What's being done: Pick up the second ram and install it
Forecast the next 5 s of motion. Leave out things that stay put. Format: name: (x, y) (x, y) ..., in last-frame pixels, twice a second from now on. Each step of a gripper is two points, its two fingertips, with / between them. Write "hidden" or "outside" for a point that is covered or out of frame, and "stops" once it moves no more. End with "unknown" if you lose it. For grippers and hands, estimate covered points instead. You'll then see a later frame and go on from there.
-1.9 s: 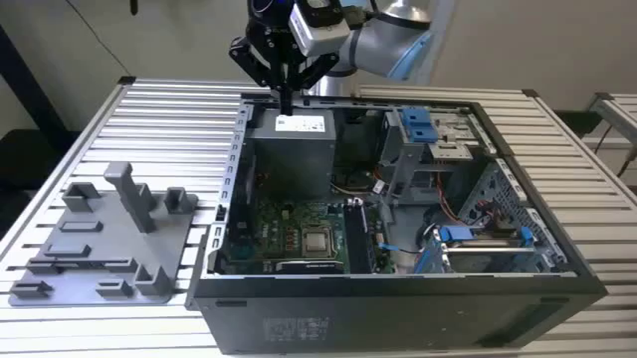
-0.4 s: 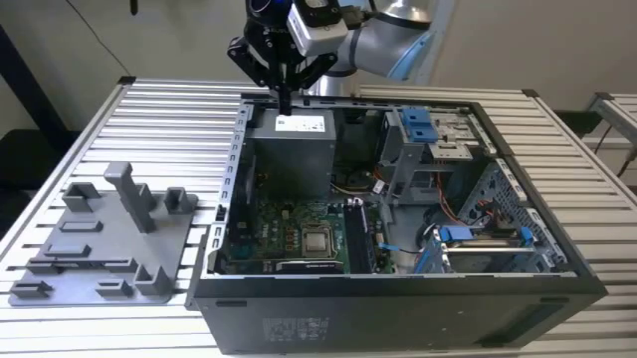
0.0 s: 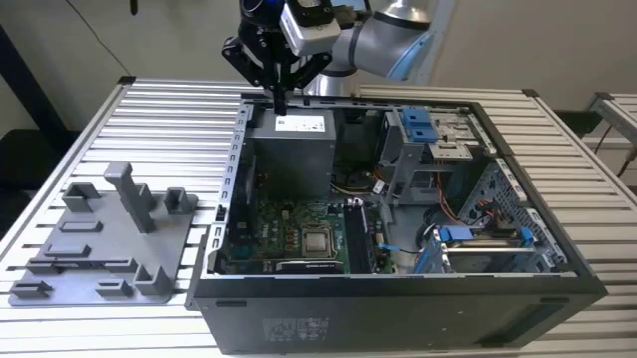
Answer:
gripper: (281, 110)/(280, 110) (276, 110)/(276, 110) (271, 110)/(271, 110) (266, 110)/(265, 110) (259, 110)/(259, 110) (251, 110)/(250, 110) (240, 110)/(239, 110) (230, 110)/(229, 110) (219, 110)/(218, 110) (206, 110)/(206, 110) (194, 110)/(194, 110)

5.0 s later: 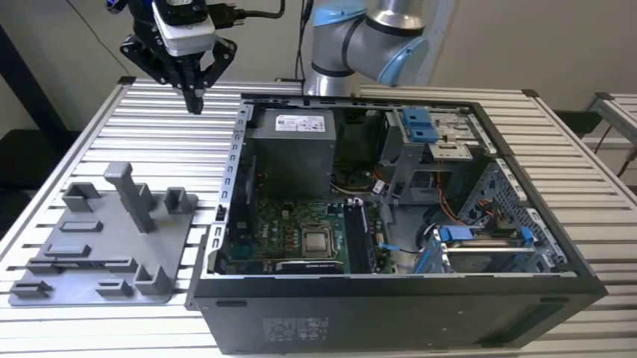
gripper: (194, 110)/(194, 110) (183, 110)/(182, 110) (173, 110)/(173, 110) (163, 110)/(163, 110) (153, 110)/(153, 110) (144, 110)/(144, 110) (134, 111)/(133, 111) (126, 111)/(125, 111) (119, 111)/(118, 111) (111, 112)/(111, 112) (103, 112)/(102, 112)

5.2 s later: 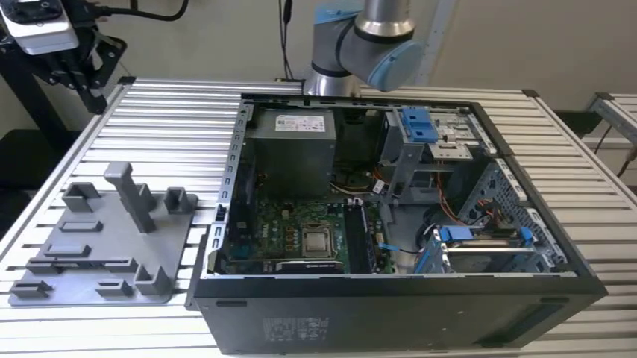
gripper: (99, 112)/(98, 112) (90, 112)/(89, 112) (82, 112)/(81, 112) (76, 111)/(75, 111) (74, 111)/(73, 111) (71, 112)/(71, 112) (67, 115)/(67, 115) (62, 122)/(61, 123) (56, 130)/(56, 130) (50, 137)/(50, 137) (43, 144)/(42, 144)

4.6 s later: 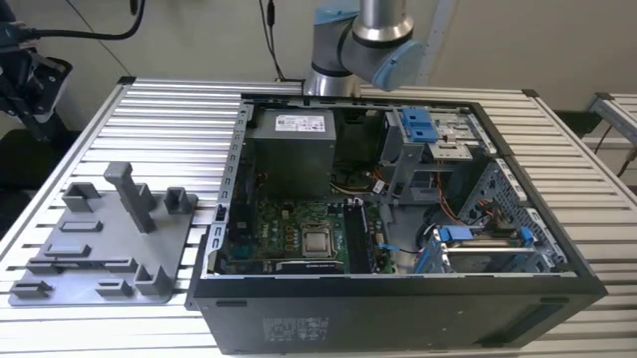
gripper: (49, 138)/(48, 138) (41, 146)/(41, 146) (34, 154)/(33, 154) (27, 161)/(26, 161) (25, 162)/(25, 162) stops

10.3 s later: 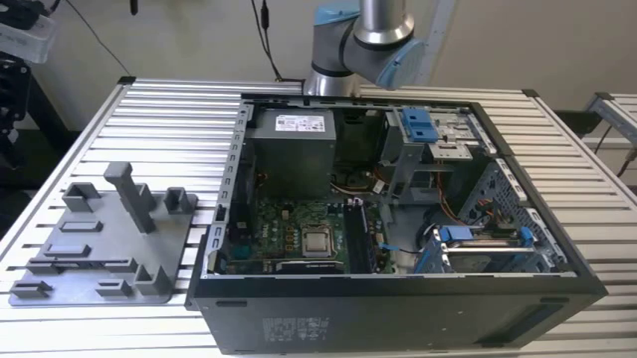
gripper: (14, 167)/(14, 168) (14, 168)/(13, 168) (13, 169)/(13, 169) (14, 169)/(13, 170) (14, 170)/(14, 170) (14, 170)/(14, 171) (14, 170)/(14, 171) (14, 170)/(14, 171) (14, 170)/(14, 171) (18, 165)/(9, 177) (20, 158)/(5, 183)

